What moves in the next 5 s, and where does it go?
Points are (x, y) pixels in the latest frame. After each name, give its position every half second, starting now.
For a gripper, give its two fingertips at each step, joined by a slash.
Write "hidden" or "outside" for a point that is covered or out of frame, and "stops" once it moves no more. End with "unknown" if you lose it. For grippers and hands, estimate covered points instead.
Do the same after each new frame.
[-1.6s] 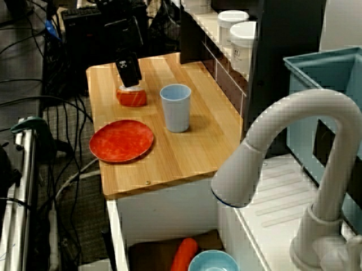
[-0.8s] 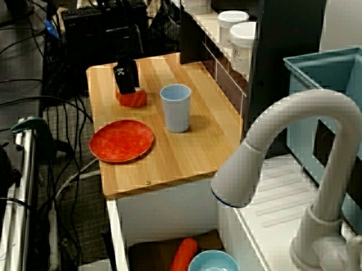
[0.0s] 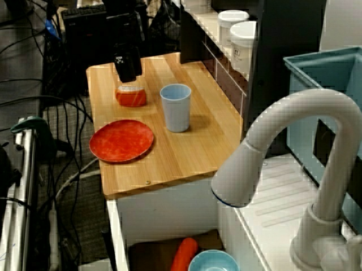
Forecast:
salmon sushi toy: (131, 96) (131, 96) (131, 96) (131, 96) (133, 96) (128, 101) stops
black robot gripper: (129, 81)/(136, 75) (130, 83)/(137, 76) (132, 85)/(138, 78) (134, 87)/(140, 80) (139, 86)/(145, 79) (141, 91)/(145, 84) (137, 91)/(143, 84) (134, 91)/(140, 84) (130, 91)/(137, 84) stops

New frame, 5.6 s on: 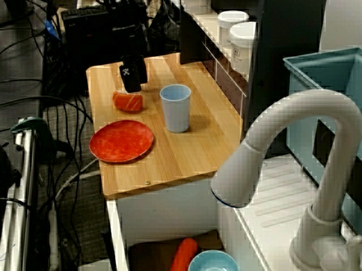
salmon sushi toy: (128, 101) (117, 105) stops
black robot gripper: (134, 91)/(141, 82) (138, 94)/(144, 87) (138, 89)/(143, 82) (136, 87)/(142, 81) (139, 83)/(144, 78) (138, 83)/(143, 77) (133, 86)/(140, 78) (137, 85)/(142, 79) (143, 87)/(142, 82) (149, 89)/(141, 85) (151, 89)/(140, 85)

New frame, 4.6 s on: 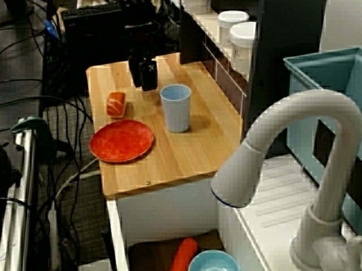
black robot gripper: (150, 89)/(141, 85) (151, 89)/(140, 85) (150, 88)/(139, 85) (146, 88)/(141, 83) (142, 87)/(142, 81) (138, 87)/(144, 79) (138, 85)/(147, 78) (137, 83)/(150, 78) (136, 83)/(150, 78) (132, 83)/(149, 78) (127, 81)/(148, 78)

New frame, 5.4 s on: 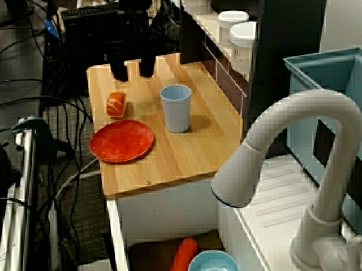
salmon sushi toy: (117, 105) (117, 105) (117, 105) (117, 105) (117, 105) (117, 105) (118, 105) (124, 103) (128, 102) (127, 99) (128, 92)
black robot gripper: (122, 80)/(147, 77) (111, 87)/(138, 81) (103, 91)/(131, 84) (100, 93)/(128, 86) (102, 95)/(129, 88) (107, 99)/(133, 91) (107, 102)/(133, 94) (110, 104)/(134, 96) (112, 109)/(135, 99) (112, 108)/(134, 97) (114, 102)/(133, 91)

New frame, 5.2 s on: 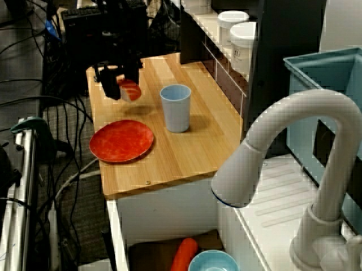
salmon sushi toy: (128, 89) (128, 89) (127, 95) (126, 109) (127, 124) (129, 131) stops
black robot gripper: (115, 99)/(133, 89) (114, 99)/(133, 89) (113, 106)/(133, 94) (113, 119)/(132, 106) (112, 131)/(133, 117) (115, 128)/(139, 116) (117, 119)/(140, 108) (116, 113)/(139, 103) (120, 108)/(141, 97) (127, 99)/(145, 87) (130, 96)/(149, 84)

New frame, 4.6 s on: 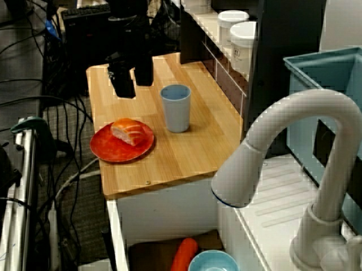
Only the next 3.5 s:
black robot gripper: (128, 97)/(145, 85) (131, 98)/(150, 85) (136, 107)/(157, 93) (146, 117)/(169, 104) (157, 128)/(181, 115) (167, 142)/(189, 128) (177, 145)/(198, 131) (179, 146)/(201, 132)

